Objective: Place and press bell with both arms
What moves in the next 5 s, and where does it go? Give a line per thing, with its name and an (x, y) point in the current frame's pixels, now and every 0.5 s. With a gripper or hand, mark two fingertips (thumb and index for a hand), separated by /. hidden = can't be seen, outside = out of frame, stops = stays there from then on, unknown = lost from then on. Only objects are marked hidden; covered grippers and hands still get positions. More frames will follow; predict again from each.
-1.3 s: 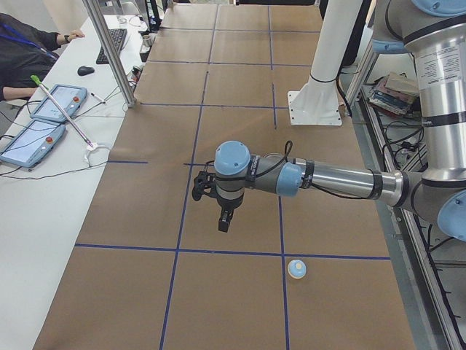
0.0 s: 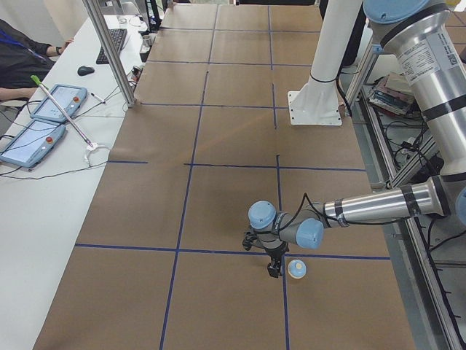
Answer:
small blue and white bell: (297, 269) (297, 269) (297, 269) (297, 269) (280, 246) (258, 218) (227, 182) (204, 146) (203, 118) (210, 102) (209, 103)
right gripper: (273, 277)/(277, 269) (278, 278)/(284, 269) (284, 279)/(291, 269) (289, 279)/(297, 268) (272, 256)/(280, 245) (252, 227)/(258, 217) (222, 189)/(225, 180) (201, 152)/(201, 145) (202, 125)/(201, 118) (212, 107)/(208, 102) (211, 107)/(208, 101)
human hand on the right: (67, 47)/(72, 41) (69, 44)/(74, 38) (71, 41)/(75, 36) (73, 39)/(76, 34) (73, 38)/(76, 34) (72, 39)/(76, 34) (67, 44)/(72, 39) (61, 52)/(66, 48) (55, 60)/(59, 57) (52, 67)/(56, 63) (51, 68)/(55, 65)

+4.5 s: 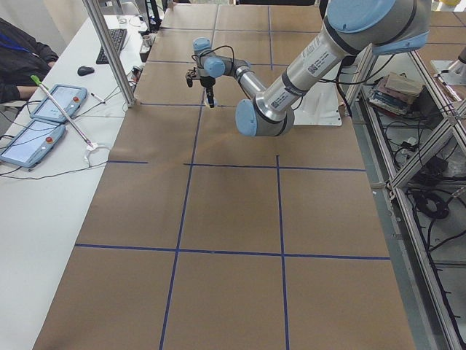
right gripper: (212, 107)/(208, 102) (211, 107)/(208, 101) (210, 106)/(207, 101) (209, 106)/(207, 100) (200, 132)/(200, 126) (191, 158)/(193, 151) (189, 187)/(192, 180) (201, 220)/(204, 214) (210, 244)/(213, 237) stops
left gripper: outside outside outside outside outside outside (221, 41)/(221, 40) (226, 65)/(227, 64) (228, 88)/(228, 87) (220, 96)/(221, 95) (212, 98)/(213, 97)
human hand on the right: (52, 67)/(56, 63) (51, 68)/(55, 65) (50, 68)/(54, 66) (48, 69)/(52, 67) (48, 69)/(52, 67) (48, 69)/(52, 67) (42, 64)/(45, 61) (24, 50)/(22, 46) (15, 37)/(10, 32) (18, 31)/(13, 26) (18, 29)/(12, 23)

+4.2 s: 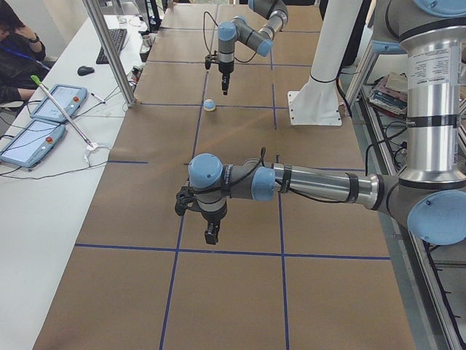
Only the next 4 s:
right gripper: (210, 244)/(214, 238) (211, 245)/(214, 238) (212, 245)/(215, 239) (212, 245)/(215, 239) (212, 246)/(215, 240) (212, 247)/(215, 241) (213, 249)/(216, 243) (214, 254)/(216, 249) (215, 260)/(217, 255)
left gripper: (225, 95)/(226, 94) (217, 97)/(218, 96) (210, 99)/(210, 98) (204, 99)/(205, 98) (202, 96)/(202, 95) (200, 93)/(200, 92) (201, 81)/(202, 80) (209, 53)/(210, 53) (218, 25)/(219, 25)
human hand on the right: (17, 33)/(14, 28) (18, 30)/(13, 25) (19, 28)/(12, 22) (19, 26)/(12, 20) (21, 25)/(14, 18) (22, 24)/(17, 17) stops

